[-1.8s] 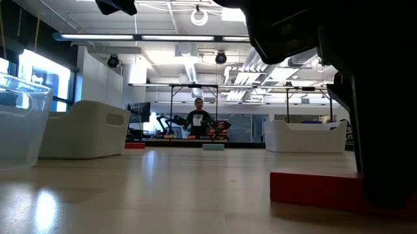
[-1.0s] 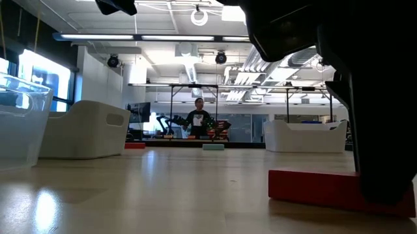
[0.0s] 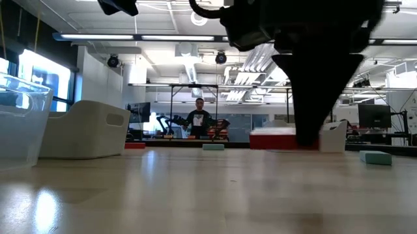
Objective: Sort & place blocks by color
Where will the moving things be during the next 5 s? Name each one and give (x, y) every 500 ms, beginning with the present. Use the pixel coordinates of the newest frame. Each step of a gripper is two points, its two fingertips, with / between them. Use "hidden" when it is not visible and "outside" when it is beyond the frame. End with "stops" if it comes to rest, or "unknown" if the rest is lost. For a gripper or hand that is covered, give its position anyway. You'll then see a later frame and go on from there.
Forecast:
red block: (284, 140) (251, 98) (262, 82) (296, 99) (298, 119) (303, 123) hidden hidden hidden hidden hidden
robot's left gripper: (135, 15)/outside (154, 35)/(154, 24) (166, 49)/(169, 43) (190, 40)/(195, 35) (200, 50)/(206, 46) (209, 78)/(215, 75) (206, 87)/(212, 85) (202, 85)/(209, 84) (186, 68)/(191, 66) (169, 56)/(174, 53) (164, 61)/(169, 58)
robot's right gripper: (304, 140)/(306, 137) (264, 98)/(267, 95) (270, 82)/(272, 79) (301, 99)/(305, 97) (302, 120)/(306, 119) (307, 125)/(313, 125) (300, 125)/(311, 124) (290, 123)/(305, 126) (281, 103)/(298, 110) (295, 95)/(320, 100) (329, 97)/(362, 98)

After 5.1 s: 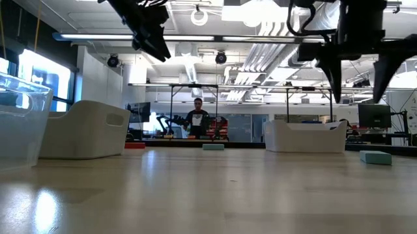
green block: (375, 157) (375, 157) (375, 157) (370, 155) (343, 141) (315, 128) (274, 103) (228, 69) (201, 49) (188, 39) (187, 37)
robot's left gripper: (165, 61)/(169, 58) (165, 60)/(169, 58) (165, 60)/(169, 58) (165, 60)/(169, 58) (165, 60)/(169, 58) (165, 61)/(169, 57) (163, 62)/(169, 52) (163, 58)/(170, 44) (169, 52)/(177, 36) (173, 47)/(181, 30) (179, 41)/(186, 24)
robot's right gripper: (338, 102)/(372, 102) (351, 127)/(389, 124) (359, 149)/(398, 144) (361, 166)/(390, 164) (369, 164)/(385, 162) (326, 142)/(340, 141) (279, 103)/(288, 102) (230, 68)/(234, 68) (210, 53)/(213, 53) (194, 42)/(197, 42) (193, 41)/(195, 41)

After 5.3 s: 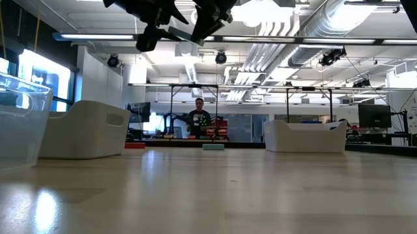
green block: (186, 36) (187, 35) (185, 39) (174, 50) (125, 60) (84, 77) (64, 94) (59, 110) (59, 114) (59, 114) hidden
robot's left gripper: (181, 39)/(187, 24) (183, 37)/(186, 31) (183, 38)/(185, 34) (174, 48)/(176, 45) (123, 57)/(123, 55) (83, 75)/(82, 72) (63, 89)/(62, 86) (63, 90)/(64, 85) (54, 83)/(56, 78) (59, 100)/(60, 98) (68, 100)/(69, 99)
robot's right gripper: (193, 41)/(195, 41) (193, 40)/(195, 41) (193, 41)/(197, 41) (194, 43)/(200, 43) (201, 50)/(207, 49) (200, 50)/(206, 50) (201, 51)/(207, 50) (202, 51)/(207, 51) (207, 54)/(211, 54) stops

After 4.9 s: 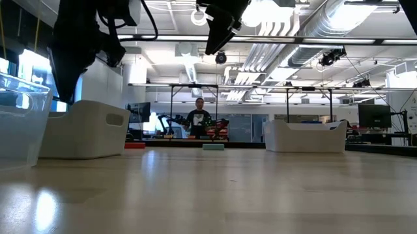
robot's left gripper: (64, 101)/(65, 100) (107, 93)/(110, 91) (140, 89)/(144, 87) (153, 80)/(155, 79) (159, 65)/(161, 65) (156, 77)/(159, 78) (142, 110)/(144, 110) (138, 122)/(140, 122) (136, 131)/(139, 131) (133, 132)/(136, 132) (129, 131)/(131, 132)
robot's right gripper: (207, 55)/(212, 54) (207, 55)/(211, 54) (211, 60)/(216, 59) (214, 65)/(221, 66) (213, 65)/(221, 66) (210, 64)/(219, 66) stops

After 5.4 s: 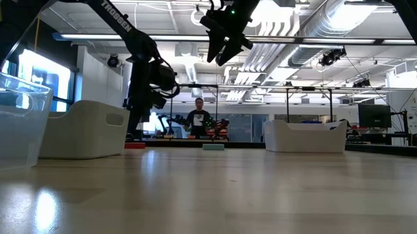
red block: (134, 146) (134, 146) (134, 146) (134, 143) (135, 141) (147, 115) (168, 72) (173, 43) (167, 32) (160, 25) (161, 14)
robot's left gripper: (130, 131)/(131, 132) (123, 139)/(124, 141) (127, 142)/(129, 143) (126, 145)/(127, 147) (126, 145)/(127, 145) (136, 127)/(137, 126) (165, 83)/(165, 78) (174, 55)/(171, 48) (172, 37)/(169, 29) (159, 33)/(156, 23) (157, 20)/(153, 9)
robot's right gripper: (209, 63)/(219, 66) (208, 62)/(218, 66) (208, 62)/(218, 66) (208, 62)/(218, 66) (208, 62)/(218, 66) (206, 61)/(216, 66) (190, 46)/(199, 56) (186, 40)/(191, 48) (180, 30)/(183, 37) (179, 15)/(177, 25) outside/(174, 8)

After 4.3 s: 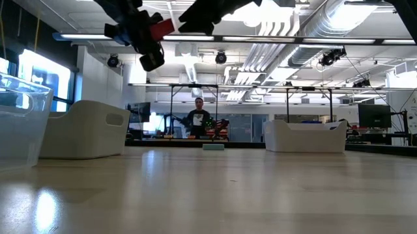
red block: (160, 30) (160, 19) (166, 8) (177, 2) (184, 8) (194, 26) (203, 43) (230, 61) (260, 78) (278, 93) (281, 106)
robot's left gripper: (160, 36)/(157, 26) (158, 23)/(154, 13) (161, 14)/(156, 3) (177, 4)/outside (179, 4)/outside (192, 26)/(186, 10) (198, 47)/(194, 32) (191, 56)/(189, 44) (189, 64)/(190, 51) (190, 64)/(190, 51) (187, 73)/(190, 63)
robot's right gripper: (180, 21)/(179, 31) (180, 4)/(176, 16) outside/(173, 3) outside/(176, 5) outside (184, 15)/(183, 17) (198, 42)/(198, 44) (232, 76)/(232, 77) (262, 87)/(263, 87) (283, 92)/(284, 93) (283, 108)/(284, 108)

